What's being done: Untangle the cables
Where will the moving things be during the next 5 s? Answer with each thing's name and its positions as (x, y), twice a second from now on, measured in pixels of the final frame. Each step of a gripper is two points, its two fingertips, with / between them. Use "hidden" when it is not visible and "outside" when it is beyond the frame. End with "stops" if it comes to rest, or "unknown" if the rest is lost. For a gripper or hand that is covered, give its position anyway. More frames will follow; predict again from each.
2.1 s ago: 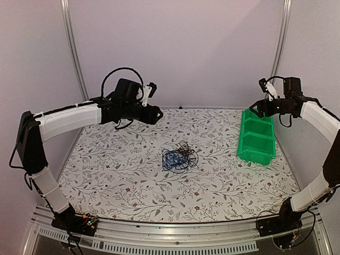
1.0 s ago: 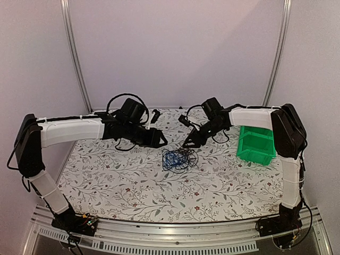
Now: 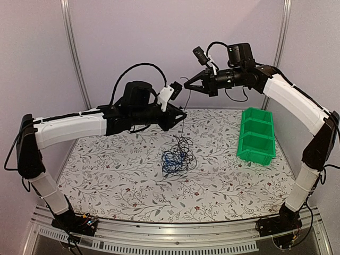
short black cable: (183, 132) (183, 120) (189, 92) hidden (182, 40) (195, 73) (196, 91) (200, 101) (209, 99) (230, 108) (248, 122)
long black cable: (180, 157) (180, 156) (186, 146) (191, 155) stops
long black cable: (179, 159) (178, 158) (185, 153) (191, 158) stops
blue cable bundle: (174, 161) (173, 161) (182, 157) (188, 159) stops
robot's left gripper: (182, 113)/(186, 117) (188, 101)/(188, 101) (191, 66)/(192, 66) outside (172, 2)/(172, 2) (188, 68)/(188, 68) (188, 73)/(188, 73) (196, 80)/(196, 80) (195, 80)/(195, 80) (180, 97)/(190, 98) (179, 104)/(188, 106)
robot's right gripper: (185, 86)/(185, 86) (188, 100)/(191, 94) (175, 117)/(177, 112) (183, 147)/(185, 145) (190, 145)/(193, 141) (204, 124)/(207, 112) (211, 118)/(215, 108) (203, 109)/(206, 104) (202, 104)/(202, 103) (232, 95)/(232, 95) (250, 114)/(251, 114)

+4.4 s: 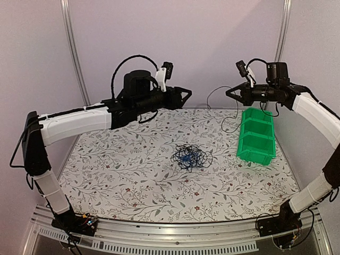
short black cable: (224, 105) (248, 121) (254, 133) (255, 141) (259, 142) (262, 143) (262, 147) (261, 151) stops
robot's left gripper: (181, 92)/(191, 93) (179, 104)/(188, 106) (180, 105)/(189, 106) (182, 105)/(191, 106) (183, 105)/(191, 106) (182, 107)/(191, 109) (182, 107)/(191, 108) (181, 111)/(190, 112) (182, 112)/(190, 114) (179, 76)/(196, 67) (155, 52)/(161, 28)
robot's right gripper: (227, 94)/(227, 93) (250, 111)/(250, 111) (260, 122)/(260, 122) (262, 131)/(263, 131) (270, 135)/(270, 135) (270, 132)/(271, 132) (264, 144)/(266, 144) (268, 134)/(275, 131) (266, 147)/(271, 143) (249, 140)/(252, 135) (232, 123)/(235, 118)

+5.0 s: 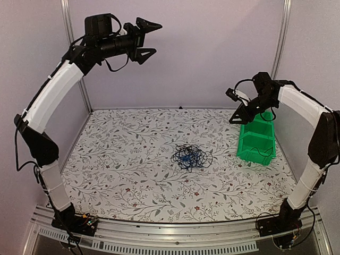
long black cable: (191, 156) (191, 156) (191, 156) (191, 156) (191, 156) (191, 156) (192, 156) (191, 147) (186, 132) (187, 96) (188, 77)
long black cable: (192, 157) (192, 157) (192, 157) (192, 157) (192, 157) (192, 157) (192, 157) (189, 155) (185, 151) (188, 152) (191, 153)
robot's left gripper: (155, 51)/(161, 27) (151, 54)/(157, 31) (137, 102)/(160, 103) (168, 113)/(176, 118) (180, 153)/(185, 161) (173, 155)/(178, 160) (179, 159)/(181, 161) (185, 133)/(185, 133) (193, 99)/(193, 100) (201, 33)/(201, 33) outside
robot's right gripper: (230, 122)/(234, 118) (224, 123)/(227, 118) (217, 125)/(219, 120) (204, 137)/(205, 134) (201, 139)/(203, 137) (203, 139)/(204, 137) (203, 140)/(204, 138) (201, 134)/(202, 127) (184, 113)/(184, 113) (190, 142)/(191, 141) (201, 152)/(202, 152)

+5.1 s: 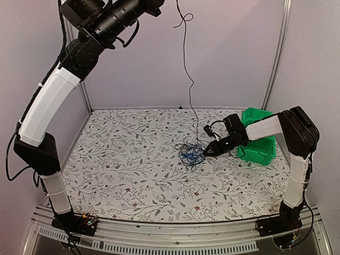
long black cable: (189, 74) (177, 77) (177, 87) (176, 83) (191, 78) (222, 55) (226, 60) (212, 87) (244, 91) (247, 98) (263, 117)
robot's left gripper: outside outside (174, 28)/(175, 28) (167, 24)/(168, 24) (131, 77)/(132, 77) (136, 119)/(142, 119) (145, 118)/(152, 120) (163, 110)/(171, 115) (156, 117)/(167, 120) (160, 113)/(170, 117) (161, 117)/(171, 120)
robot's right gripper: (204, 154)/(205, 153) (205, 134)/(208, 131) (182, 112)/(183, 100) (174, 109)/(174, 108) (207, 45)/(207, 44) (209, 20)/(209, 20) (225, 9)/(225, 9) (221, 39)/(222, 39) (249, 45)/(250, 45) (262, 55)/(262, 54) (277, 76)/(277, 75)

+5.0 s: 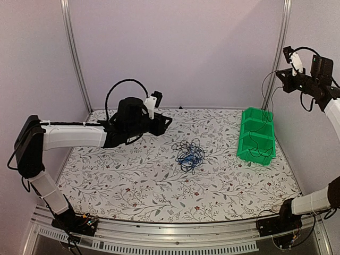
long black cable: (263, 116) (260, 131) (257, 143) stops
long black cable: (188, 151) (188, 151) (188, 151) (188, 151) (188, 151) (188, 151) (188, 151) (188, 151) (190, 143) (195, 124) (202, 94)
robot's left gripper: (161, 116)/(171, 120) (160, 116)/(170, 120) (160, 117)/(170, 120) (160, 118)/(170, 121) (160, 122)/(169, 124) (163, 129)/(171, 132) (174, 139)/(180, 140) (173, 136)/(179, 137) (175, 129)/(182, 131) (192, 112)/(198, 116) (193, 137)/(195, 138)
robot's right gripper: (277, 73)/(277, 73) (273, 103)/(273, 103) (263, 127)/(264, 127) (259, 144)/(259, 144) (263, 141)/(267, 140) (267, 128)/(271, 124) (212, 128)/(214, 125) (198, 140)/(200, 137) (198, 127)/(198, 126) (201, 80)/(201, 80) (213, 41)/(214, 41)

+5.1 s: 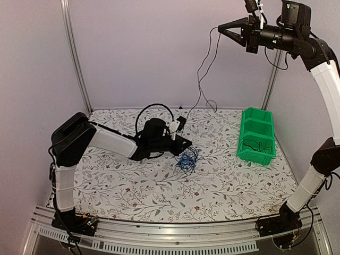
long black cable: (204, 85) (216, 60) (222, 86) (240, 113) (251, 118) (259, 130) (260, 140) (256, 145) stops
robot's left gripper: (189, 142)/(191, 143) (168, 150)/(171, 152) (162, 144)/(171, 147) (163, 137)/(173, 141) (163, 140)/(173, 144) (163, 140)/(173, 143) (163, 140)/(173, 144) (163, 141)/(173, 144) (164, 139)/(173, 142) (162, 133)/(172, 136) (163, 132)/(171, 133)
robot's right gripper: (219, 29)/(219, 29) (230, 10)/(230, 9) (236, 56)/(237, 56) (253, 80)/(254, 80) (267, 90)/(267, 90) (277, 103)/(277, 103) (275, 118)/(275, 118) (264, 140)/(264, 140) (258, 149)/(258, 149) (262, 137)/(267, 135) (230, 120)/(234, 115)

